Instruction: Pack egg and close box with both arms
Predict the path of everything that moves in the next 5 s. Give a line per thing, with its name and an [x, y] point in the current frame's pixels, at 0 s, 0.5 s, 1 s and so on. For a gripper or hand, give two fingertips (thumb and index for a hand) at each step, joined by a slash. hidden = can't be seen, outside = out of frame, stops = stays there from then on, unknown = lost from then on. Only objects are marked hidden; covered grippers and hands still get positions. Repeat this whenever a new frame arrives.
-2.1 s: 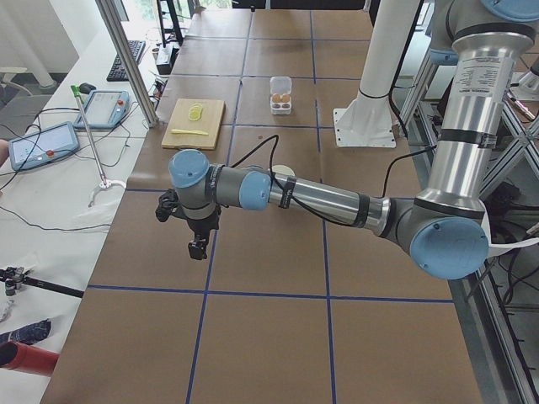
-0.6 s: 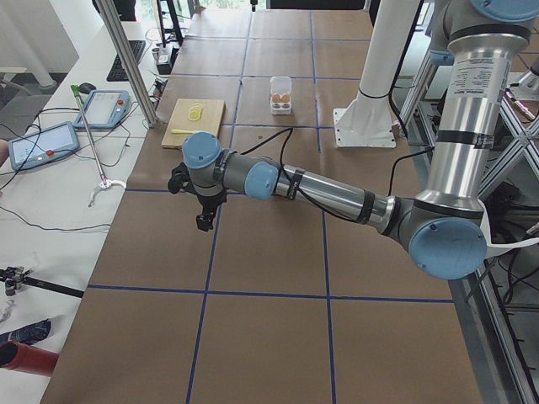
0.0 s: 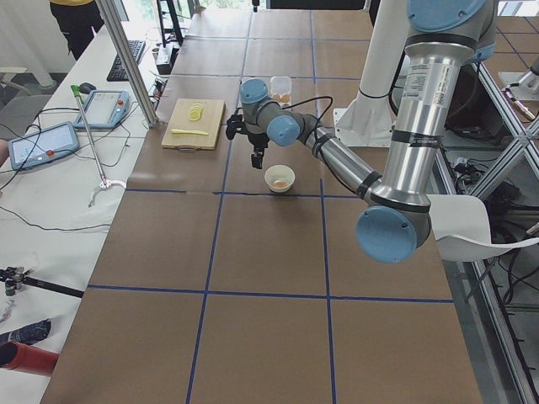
hand of person in yellow shirt: outside [77, 15]/[80, 20] [82, 38]/[84, 43] [90, 76]/[92, 82] [92, 83]/[95, 87] [93, 83]/[96, 88] [93, 83]/[97, 88] [93, 83]/[97, 88] [100, 67]/[106, 71] [109, 49]/[115, 54] [114, 43]/[121, 48]
robot's left gripper: [258, 169]/[264, 150] [278, 169]/[280, 154] [279, 178]/[281, 165] [280, 184]/[282, 172] [281, 184]/[283, 173] [281, 184]/[283, 173] [281, 185]/[283, 174] stops

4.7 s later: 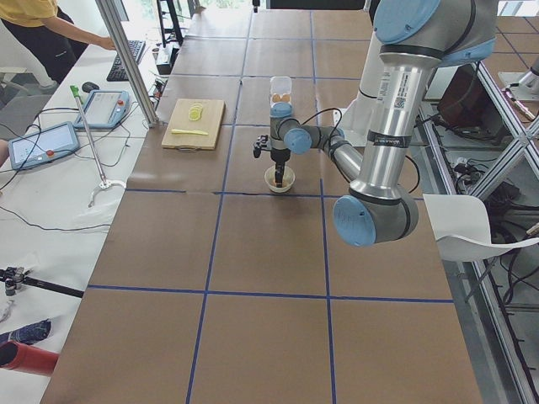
brown egg: [280, 183] [280, 183] [277, 176] [272, 163] [269, 146] [269, 129] [271, 112] [274, 102] stops
hand of person in yellow shirt: [112, 42]/[119, 47] [114, 44]/[122, 49] [115, 45]/[123, 49] [115, 45]/[123, 49] [115, 45]/[124, 49] [108, 57]/[114, 61] [97, 73]/[102, 78] [92, 82]/[95, 87] [93, 81]/[96, 86] [105, 67]/[111, 72] [110, 62]/[116, 67]
robot's left gripper: [279, 187]/[281, 177] [279, 186]/[281, 179] [279, 184]/[280, 177] [276, 170]/[277, 164] [269, 150]/[270, 144] [270, 132]/[271, 125] [272, 116]/[273, 109] [274, 104]/[276, 97] [280, 101]/[282, 93] [280, 101]/[282, 93] [279, 104]/[283, 89]

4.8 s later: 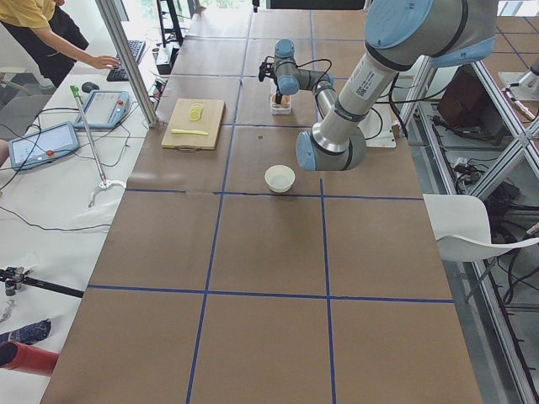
hand of person in yellow shirt: [113, 58]/[120, 63] [104, 68]/[109, 73] [94, 78]/[98, 83] [89, 66]/[92, 71] [85, 45]/[89, 51] outside outside outside outside outside outside
robot's left gripper: [280, 103]/[283, 91] [279, 103]/[283, 88] [266, 101]/[270, 85] [245, 112]/[251, 95] [223, 128]/[233, 112] [218, 134]/[228, 118] [217, 136]/[228, 119] [217, 136]/[227, 120] [216, 138]/[227, 122] [208, 163]/[222, 147] [205, 213]/[223, 195]
robot's right gripper: [257, 13]/[259, 8] [257, 13]/[259, 8] [257, 16]/[259, 11] [261, 37]/[261, 33] [268, 57]/[268, 54] [279, 73]/[279, 68] [285, 81]/[285, 76] [284, 93]/[285, 88] [279, 83]/[281, 77] [268, 52]/[268, 46] [261, 19]/[259, 13]

